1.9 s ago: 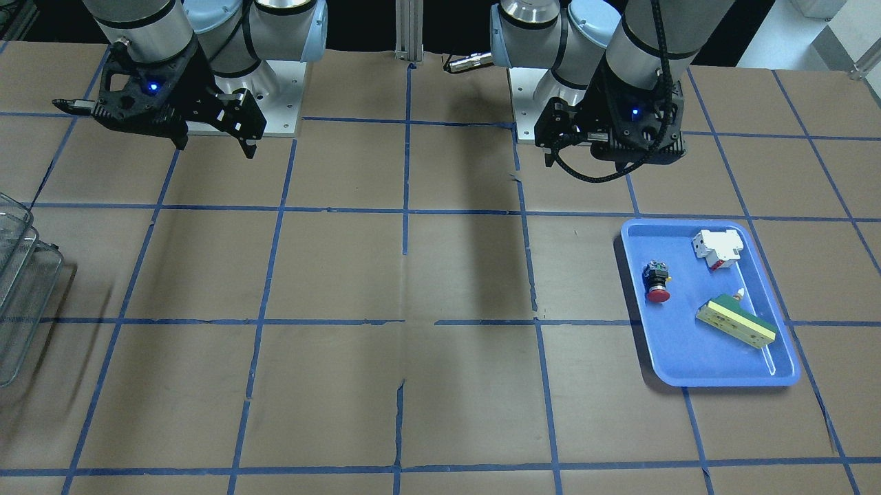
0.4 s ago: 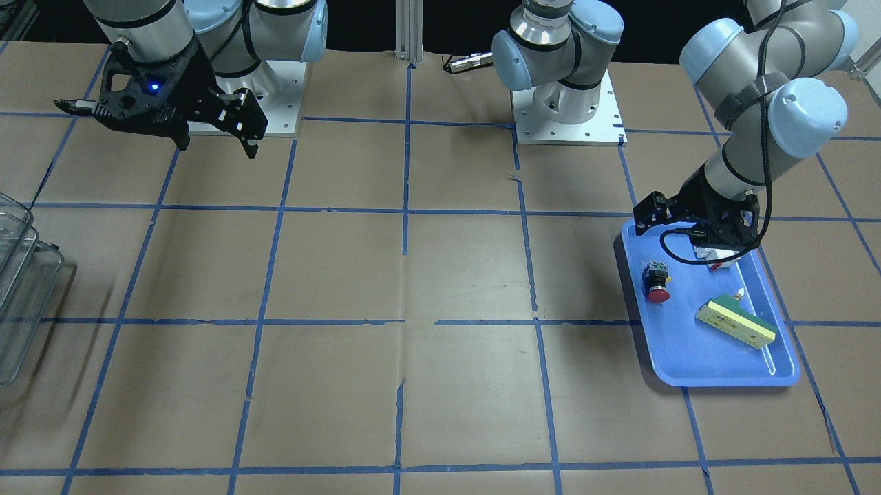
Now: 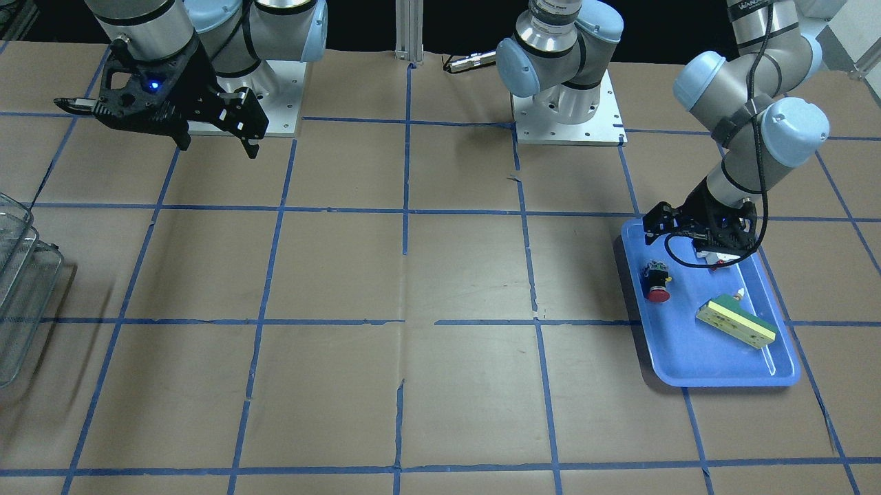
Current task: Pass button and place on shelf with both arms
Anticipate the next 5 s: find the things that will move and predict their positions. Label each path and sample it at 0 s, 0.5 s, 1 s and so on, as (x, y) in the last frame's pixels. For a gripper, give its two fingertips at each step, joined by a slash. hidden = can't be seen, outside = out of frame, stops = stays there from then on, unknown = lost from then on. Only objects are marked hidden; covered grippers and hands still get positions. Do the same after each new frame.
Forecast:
red-capped black push button: (657, 282) (657, 282) (657, 282) (657, 282) (657, 282) (657, 282) (657, 282) (657, 282) (659, 285) (664, 289) (635, 288)
robot's left gripper: (693, 248)/(647, 241) (702, 262)/(656, 255) (700, 265)/(656, 257) (680, 268)/(639, 259) (674, 272)/(636, 261) (678, 272)/(642, 262) (675, 273)/(644, 265) (675, 275)/(644, 266) (671, 277)/(645, 269) (676, 279)/(657, 273) (659, 295)/(639, 284)
robot's right gripper: (252, 155)/(189, 147) (252, 153)/(189, 145) (251, 147)/(188, 141) (254, 146)/(188, 145) (253, 147)/(188, 147) (253, 148)/(187, 148) (252, 148)/(185, 151) (262, 144)/(198, 166) (279, 154)/(227, 193) (306, 155)/(265, 203) (312, 154)/(273, 203)

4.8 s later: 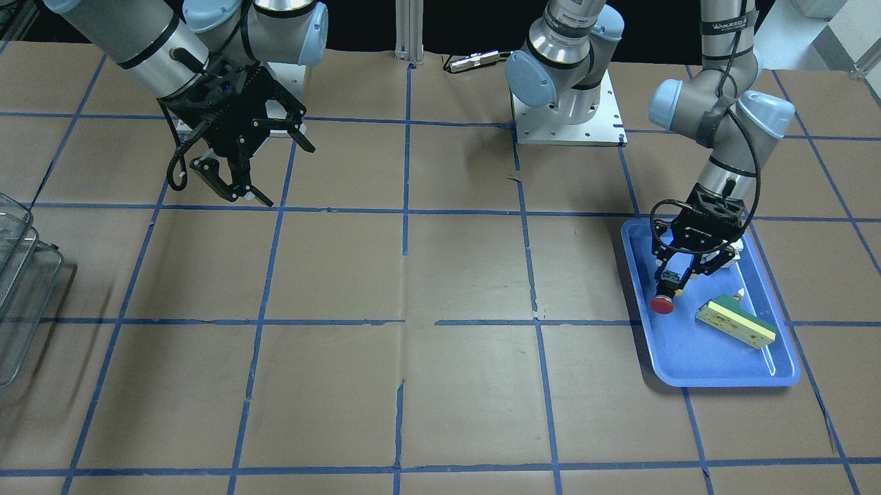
red-capped black push button: (666, 292) (591, 283) (515, 274) (456, 254) (406, 233) (377, 218) (349, 203) (324, 189) (322, 185) (319, 180) (318, 177)
robot's left gripper: (677, 287)/(657, 279) (609, 300)/(592, 285) (539, 283)/(527, 262) (465, 256)/(458, 233) (426, 246)/(422, 223) (379, 232)/(378, 210) (351, 209)/(352, 188) (344, 200)/(345, 179) (339, 192)/(340, 171) stops
robot's right gripper: (311, 153)/(271, 203) (311, 153)/(272, 203) (303, 155)/(274, 206) (297, 154)/(272, 207) (309, 173)/(287, 231) (316, 177)/(300, 234) (318, 179)/(305, 236) (320, 172)/(308, 229) (319, 166)/(307, 223) (316, 156)/(303, 213) (317, 152)/(306, 207)

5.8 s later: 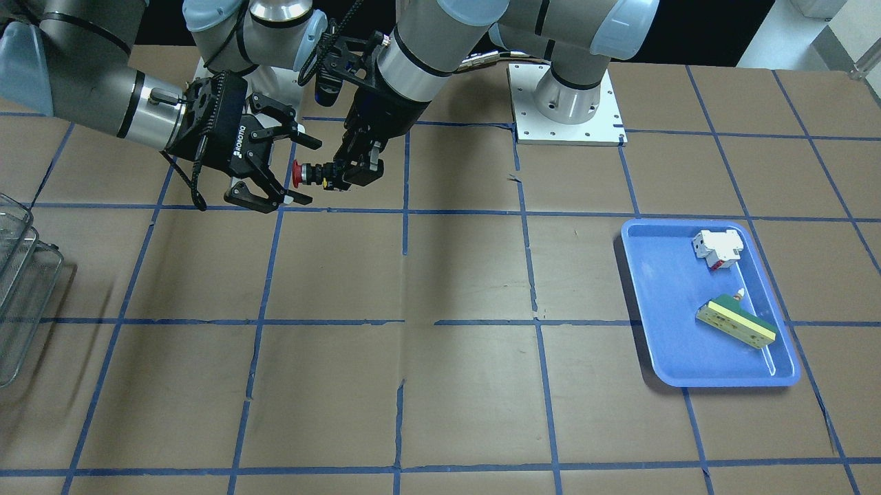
robot's left gripper: (338, 187)/(338, 166) (337, 185)/(337, 164) (338, 193)/(334, 160) (351, 195)/(341, 145) (432, 190)/(396, 146) (550, 216)/(491, 184) (631, 223)/(570, 208) (656, 199)/(594, 197) (659, 189)/(597, 190) stops
robot's right gripper: (320, 147)/(311, 200) (322, 162)/(317, 187) (318, 163)/(314, 186) (298, 171)/(293, 193) (156, 203)/(144, 226) outside outside outside outside outside outside

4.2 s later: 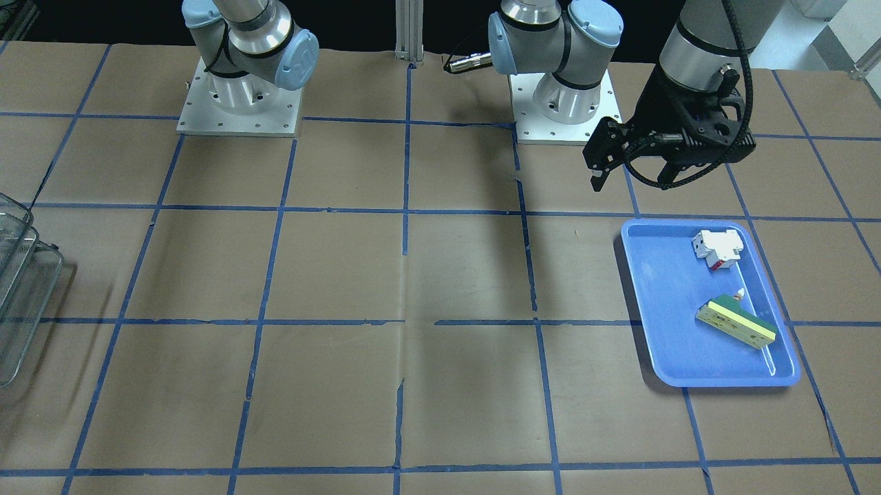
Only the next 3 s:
robot's right gripper: outside outside outside (3, 186)/outside (149, 160)/(75, 163) (262, 136)/(195, 130) (266, 135)/(202, 127)

